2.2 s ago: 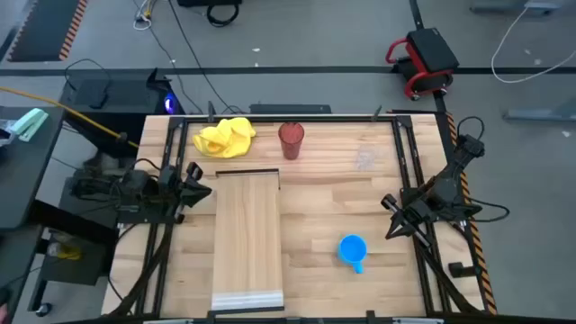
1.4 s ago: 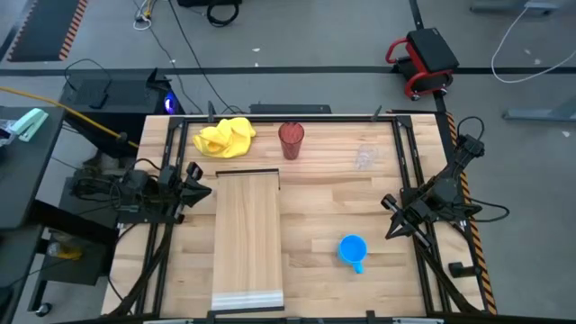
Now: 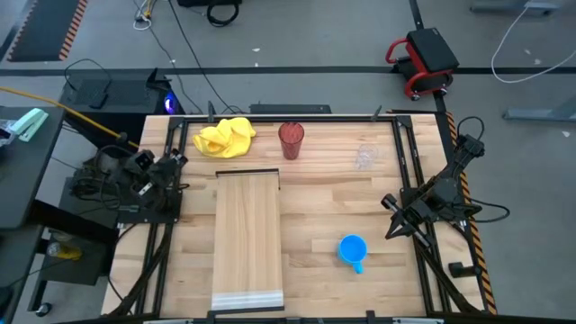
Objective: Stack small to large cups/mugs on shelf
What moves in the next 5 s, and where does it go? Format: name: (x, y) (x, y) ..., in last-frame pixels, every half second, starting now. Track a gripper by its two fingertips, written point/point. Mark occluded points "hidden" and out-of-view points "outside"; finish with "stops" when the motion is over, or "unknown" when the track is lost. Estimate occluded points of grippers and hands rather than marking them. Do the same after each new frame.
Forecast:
robot's left gripper: (176, 161)/(175, 162) (160, 132)/(159, 133) (205, 94)/(205, 95) (246, 96)/(247, 97) (267, 114)/(270, 116) (277, 122)/(282, 125) (274, 127)/(281, 130) stops
robot's right gripper: (386, 239)/(385, 238) (392, 233)/(392, 232) (432, 191)/(431, 190) (430, 170)/(429, 170) (434, 165)/(432, 165) (433, 159)/(432, 158) (411, 157)/(409, 156) (399, 160)/(396, 157) (398, 162)/(395, 158) (396, 164)/(393, 161) (395, 165)/(392, 162)

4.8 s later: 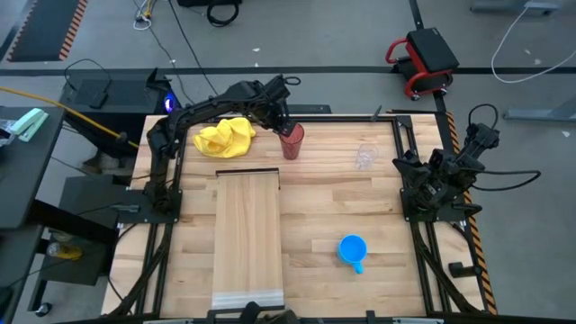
red translucent cup: (291, 140) (291, 140) (291, 141) (290, 143) (290, 145) (282, 140) (272, 134) (263, 137) (253, 182) (242, 234) (245, 216)
robot's left gripper: (276, 129)/(282, 132) (276, 130)/(283, 133) (277, 131)/(282, 133) (277, 130)/(281, 133) (280, 132)/(280, 132) (273, 125)/(273, 125) (259, 121)/(259, 121) (247, 117)/(247, 117) (240, 167)/(240, 167) (227, 227)/(227, 227) (232, 216)/(233, 216)
robot's right gripper: (395, 165)/(392, 161) (394, 166)/(391, 162) (394, 166)/(391, 163) (394, 167)/(391, 163) (394, 167)/(391, 163) (393, 166)/(390, 163) (382, 170)/(380, 167) (374, 176)/(373, 173) (366, 185)/(366, 182) (361, 192)/(361, 189) (357, 194)/(357, 190)

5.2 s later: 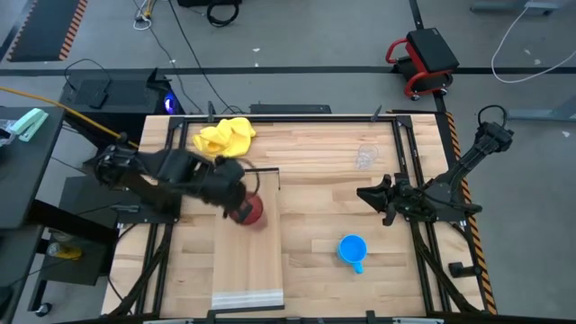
red translucent cup: (247, 209) (250, 182) (248, 181) (248, 184) (244, 184) stops
robot's left gripper: (239, 197)/(239, 197) (241, 171)/(241, 171) (237, 169)/(238, 169) (237, 173)/(237, 173) (233, 172)/(234, 173) (233, 171)/(234, 172) (232, 170)/(235, 173) (225, 166)/(229, 169) (202, 164)/(205, 166) (185, 195)/(185, 195) (198, 208)/(199, 208)
robot's right gripper: (357, 193)/(357, 190) (357, 193)/(357, 190) (356, 193)/(356, 191) (356, 195)/(356, 193) (356, 195)/(356, 193) (347, 190)/(347, 188) (343, 190)/(343, 186) (343, 191)/(343, 186) (344, 191)/(343, 187) (341, 197)/(340, 195) (321, 208)/(322, 206)

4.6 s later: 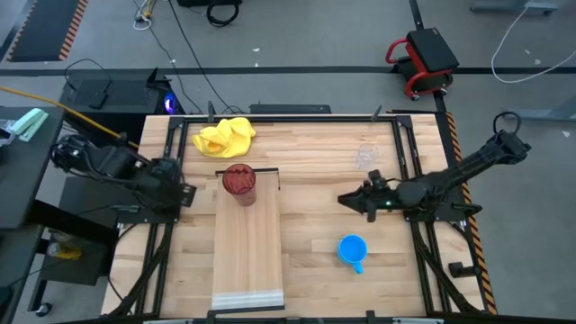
red translucent cup: (240, 184) (240, 184) (241, 184) (245, 185) (255, 187) (255, 187) (254, 187) (256, 184) stops
wooden shelf: (248, 239) (248, 239) (248, 240) (251, 241) (256, 243) (256, 243) (256, 243) (259, 240) (262, 237) stops
robot's left gripper: (185, 198)/(185, 198) (201, 209)/(201, 209) (212, 214)/(213, 214) (220, 213)/(221, 213) (223, 215)/(225, 216) (206, 245)/(206, 245) (211, 257)/(211, 257) (220, 258)/(221, 258) (230, 251)/(230, 251) (230, 248)/(231, 248) (223, 242)/(224, 243)
robot's right gripper: (337, 200)/(337, 197) (317, 211)/(318, 209) (312, 216)/(313, 215) (312, 215)/(312, 214) (313, 222)/(313, 220) (304, 193)/(304, 193) (290, 189)/(290, 189) (289, 181)/(289, 181) (292, 183)/(292, 183) stops

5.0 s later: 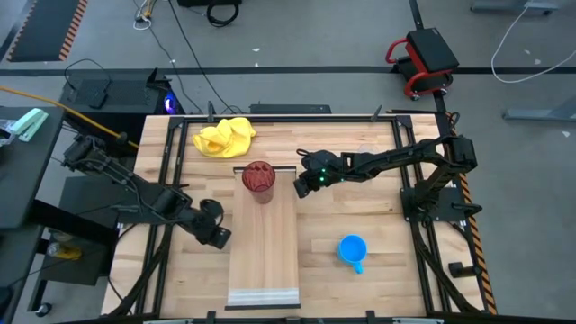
small clear cup: (365, 157) (365, 157) (365, 157) (365, 157) (365, 157) (365, 157) (365, 157) (365, 157) (360, 161) (354, 164) (347, 167)
robot's left gripper: (223, 242)/(224, 243) (211, 227)/(212, 228) (205, 213)/(206, 213) (206, 210)/(207, 211) stops
robot's right gripper: (292, 187)/(292, 187) (309, 188)/(310, 187) (343, 197)/(343, 197) (368, 183)/(369, 183) (377, 154)/(378, 153) (380, 149)/(384, 149) (373, 151)/(379, 150) (372, 152)/(378, 151) (368, 157)/(373, 156) (357, 166)/(362, 165) (353, 166)/(358, 165)

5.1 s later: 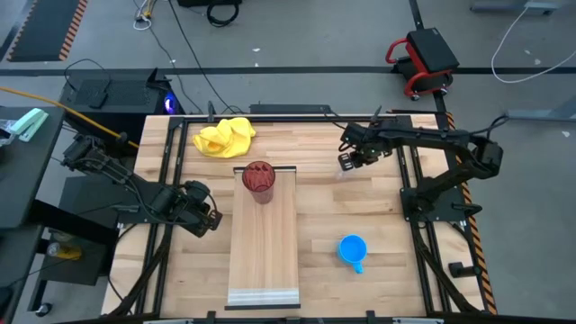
small clear cup: (347, 167) (348, 167) (348, 167) (348, 167) (342, 173) (343, 186) (350, 237) (353, 284) hidden hidden hidden
robot's right gripper: (355, 163)/(360, 162) (353, 158)/(357, 156) (353, 156)/(357, 153) (352, 159)/(356, 156) (350, 164)/(351, 164) (352, 173)/(352, 173) (358, 220)/(358, 220) (354, 270)/(354, 270) (348, 277)/(348, 277) (342, 275)/(342, 275) (340, 278)/(342, 274)

